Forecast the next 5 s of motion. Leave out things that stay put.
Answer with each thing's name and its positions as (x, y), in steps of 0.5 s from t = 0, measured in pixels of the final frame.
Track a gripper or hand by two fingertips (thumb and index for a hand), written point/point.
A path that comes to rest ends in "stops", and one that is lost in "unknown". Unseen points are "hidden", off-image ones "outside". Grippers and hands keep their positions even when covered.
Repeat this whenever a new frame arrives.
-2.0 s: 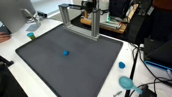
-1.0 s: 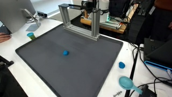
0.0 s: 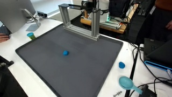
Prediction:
gripper: outside outside/(88, 1) (80, 0)/(88, 2) (80, 3)/(87, 4) (81, 5)/(89, 6) (82, 6)/(89, 7) (83, 6)/(88, 7) (82, 6)/(88, 6) (83, 6)/(88, 7) (83, 6)/(90, 7) (83, 6)/(88, 7)

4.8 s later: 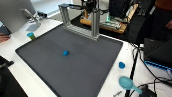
wooden roller with black grip block: (87, 14) (86, 14) (78, 14) (75, 16) (74, 17) (73, 17) (72, 18) (63, 27) (62, 34) (63, 38) (63, 40)
human hand on the right: (166, 26)/(168, 28) (169, 27)/(171, 29) outside outside outside outside outside outside outside outside outside
gripper: (83, 6)/(88, 7) (82, 6)/(87, 6) (74, 3)/(79, 3) (69, 7)/(74, 8) (69, 7)/(74, 8) (69, 7)/(74, 8) (67, 8)/(71, 9) (59, 18)/(64, 19) (57, 23)/(61, 25) (61, 30)/(65, 32) (61, 31)/(65, 33)

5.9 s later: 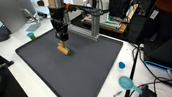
wooden roller with black grip block: (63, 44) (63, 44) (64, 44) (64, 45) (64, 45) (63, 46) (62, 47) (60, 49) (63, 48) (73, 33) (75, 32)
gripper: (59, 36)/(63, 38) (60, 36)/(64, 38) (60, 37)/(64, 39) (60, 37)/(64, 39) (60, 38)/(64, 40) (59, 38)/(63, 41) (58, 39)/(62, 41) (56, 41)/(59, 43) (59, 40)/(64, 41) (69, 26)/(75, 25) (72, 24)/(79, 23)

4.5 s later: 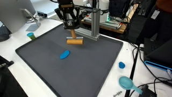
wooden roller with black grip block: (73, 33) (75, 32) (74, 30) (67, 28) (61, 29) (60, 35) (61, 41) (62, 45) (63, 47) (63, 48) (64, 48)
gripper: (68, 26)/(75, 26) (72, 24)/(79, 23) (68, 25)/(75, 24) (64, 21)/(71, 19) (55, 23)/(62, 21) (55, 28)/(61, 25) (57, 37)/(62, 34) (58, 40)/(63, 36) (60, 43)/(64, 40) stops

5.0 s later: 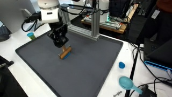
wooden roller with black grip block: (64, 48) (64, 48) (66, 49) (68, 49) (67, 47) (66, 46) (62, 46) (61, 46) (59, 45) (58, 43) (61, 44)
gripper: (60, 44)/(64, 40) (60, 43)/(64, 40) (60, 44)/(64, 40) (64, 46)/(69, 42) (62, 40)/(67, 37) (62, 41)/(67, 38) (57, 42)/(62, 39) (57, 42)/(62, 39) (54, 41)/(60, 38) (53, 40)/(58, 37) (57, 39)/(63, 37)

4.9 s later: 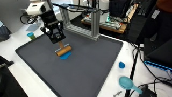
wooden roller with black grip block: (60, 44) (63, 45) (63, 46) (62, 46) (62, 46) (61, 45) (59, 44) (59, 42) (62, 37) (67, 28) (70, 24)
gripper: (56, 40)/(61, 37) (58, 41)/(64, 38) (57, 42)/(63, 39) (57, 42)/(62, 39) (57, 42)/(62, 39) (56, 41)/(61, 39) (54, 39)/(59, 37) (53, 38)/(59, 36) (56, 33)/(63, 32) (62, 20)/(69, 20) (67, 16)/(72, 17)

